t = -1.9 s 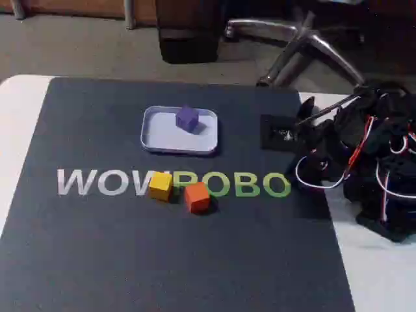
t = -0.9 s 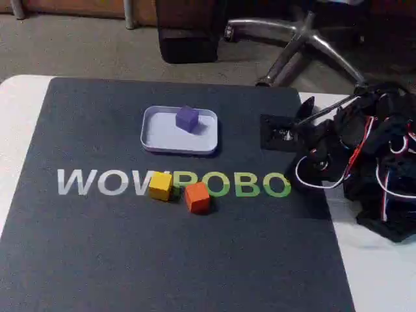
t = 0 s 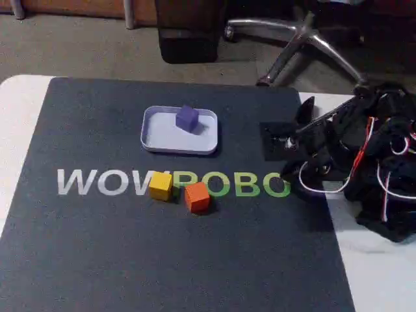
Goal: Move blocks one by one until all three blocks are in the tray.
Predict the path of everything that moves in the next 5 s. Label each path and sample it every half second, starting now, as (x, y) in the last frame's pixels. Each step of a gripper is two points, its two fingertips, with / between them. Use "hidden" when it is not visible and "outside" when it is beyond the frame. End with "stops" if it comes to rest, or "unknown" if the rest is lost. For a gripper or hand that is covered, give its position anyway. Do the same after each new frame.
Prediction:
gripper: (283, 180)/(283, 180) (263, 163)/(263, 163) (272, 130)/(272, 131) (240, 139)/(246, 163) (216, 151)/(222, 175) (193, 164)/(203, 192) (188, 164)/(199, 190) (188, 172)/(203, 199) (198, 178)/(212, 200) (197, 187)/(214, 215) (192, 191)/(200, 206)

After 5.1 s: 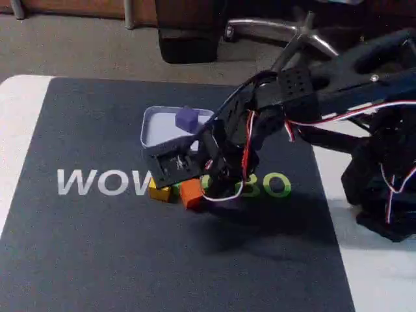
orange cube: (192, 194) (181, 154) (163, 123) (153, 119) (163, 132) stops
gripper: (192, 186)/(199, 200) (186, 152)/(185, 166) (165, 119)/(158, 129) (158, 115)/(151, 125) (173, 113)/(164, 132) (168, 140)/(171, 169) (172, 155)/(177, 184) (171, 167)/(178, 200) (164, 169)/(166, 203) (162, 166)/(159, 199) (163, 170)/(161, 203)

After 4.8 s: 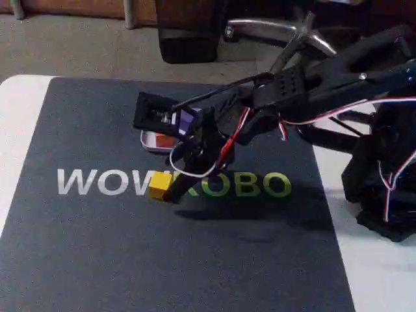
yellow cube: (161, 186) (161, 186) (161, 186) (162, 183) (180, 163) (202, 136) (196, 123) (194, 113) (198, 120) (202, 131) (202, 131)
gripper: (164, 165)/(161, 198) (161, 177)/(160, 210) (159, 179)/(157, 210) (157, 177)/(155, 198) (164, 165)/(162, 180) (200, 129)/(197, 142) (184, 123)/(179, 135) (192, 110)/(186, 123) (190, 110)/(184, 128) (189, 112)/(183, 136) (208, 123)/(207, 136)

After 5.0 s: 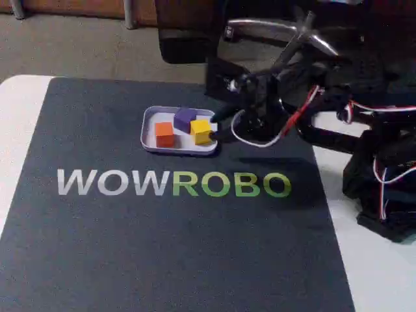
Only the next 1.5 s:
gripper: (208, 123)/(207, 136) (236, 158)/(236, 158) (278, 178)/(278, 178) (286, 197)/(286, 197)

